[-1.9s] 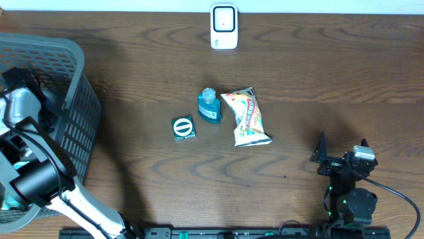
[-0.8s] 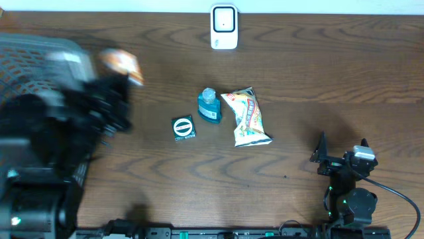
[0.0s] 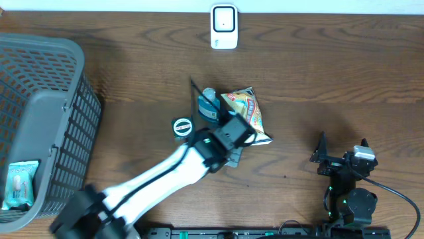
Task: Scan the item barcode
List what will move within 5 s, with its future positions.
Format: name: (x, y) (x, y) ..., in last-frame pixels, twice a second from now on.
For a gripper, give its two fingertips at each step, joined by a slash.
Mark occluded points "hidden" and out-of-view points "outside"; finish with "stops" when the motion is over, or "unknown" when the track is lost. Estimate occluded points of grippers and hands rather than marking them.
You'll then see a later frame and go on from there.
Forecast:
light teal wipes pack: (20, 185) (20, 185) (20, 185) (20, 185) (20, 185) (20, 185) (20, 185) (20, 185) (20, 185) (20, 185) (33, 169)
robot's left gripper: (225, 147)/(227, 148) (227, 146)/(228, 146) (221, 150)/(222, 150) (203, 144)/(232, 153) (178, 99)/(220, 103) outside/(6, 97) outside/(6, 132) (20, 177)/(41, 148) (20, 184)/(43, 157) (21, 186)/(34, 169) (40, 171)/(41, 170)

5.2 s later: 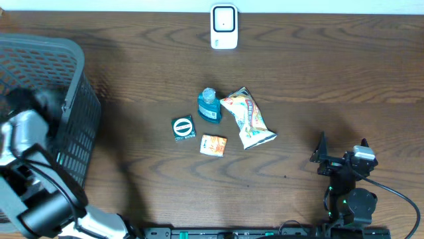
light teal wipes pack: (41, 158) (51, 137) (48, 143) hidden hidden (64, 72) (207, 140) (230, 156) (235, 156) stops
robot's left gripper: (61, 143)/(62, 142) (33, 124)/(60, 99) (39, 161)/(62, 136) (52, 151)/(67, 136) (32, 126)/(34, 123) (96, 63)/(99, 62) (216, 151)/(219, 152) (238, 155)/(242, 155) (235, 132)/(267, 136) (186, 29)/(243, 48) (160, 60)/(196, 88)

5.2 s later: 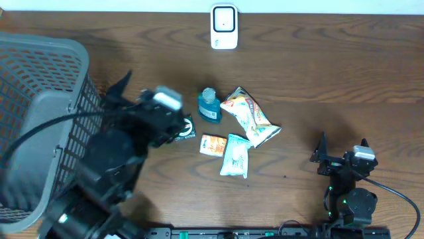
robot's left gripper: (134, 73)/(178, 96) (91, 123)/(143, 144) (72, 130)/(124, 150) (52, 133)/(111, 160) (33, 151)/(94, 177) (20, 205)/(82, 235) outside/(41, 184) (63, 157)/(104, 147) (101, 146)/(133, 136) (108, 151)/(139, 141) (107, 152)/(138, 141)

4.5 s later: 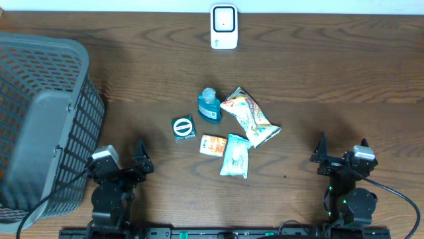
robot's right gripper: (323, 133)/(360, 139) (323, 133)/(360, 139) (323, 133)/(360, 139) (323, 133)/(360, 139) (323, 133)/(360, 139) (323, 129)/(360, 133) (314, 104)/(351, 101) (284, 71)/(301, 64) (281, 75)/(295, 66) (254, 80)/(271, 64) (252, 83)/(270, 69)

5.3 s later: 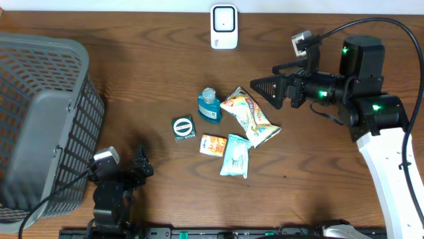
colourful snack bag: (250, 118) (250, 118) (250, 118) (252, 118) (256, 120) (261, 120) (261, 112) (262, 104) (247, 64) (223, 30) (223, 16)
robot's right gripper: (251, 84)/(271, 71) (235, 88)/(260, 74) (235, 107)/(260, 96) (241, 116)/(253, 111) (249, 118)/(251, 117) (258, 126)/(258, 126) (256, 121)/(256, 121) (253, 107)/(253, 107) (245, 60)/(245, 60) (221, 16)/(221, 16) (215, 5)/(215, 5)

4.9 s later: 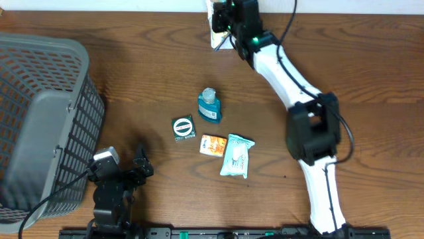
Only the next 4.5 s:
colourful snack bag: (220, 15) (249, 22) (390, 48) hidden hidden hidden hidden (421, 133) stops
robot's right gripper: (216, 5)/(216, 5) (252, 23)/(252, 23) (416, 54)/(416, 54) outside (387, 31)/(414, 56) (284, 58)/(320, 67) (216, 93)/(251, 79) (201, 102)/(230, 79) (219, 112)/(250, 92) (197, 109)/(221, 86)

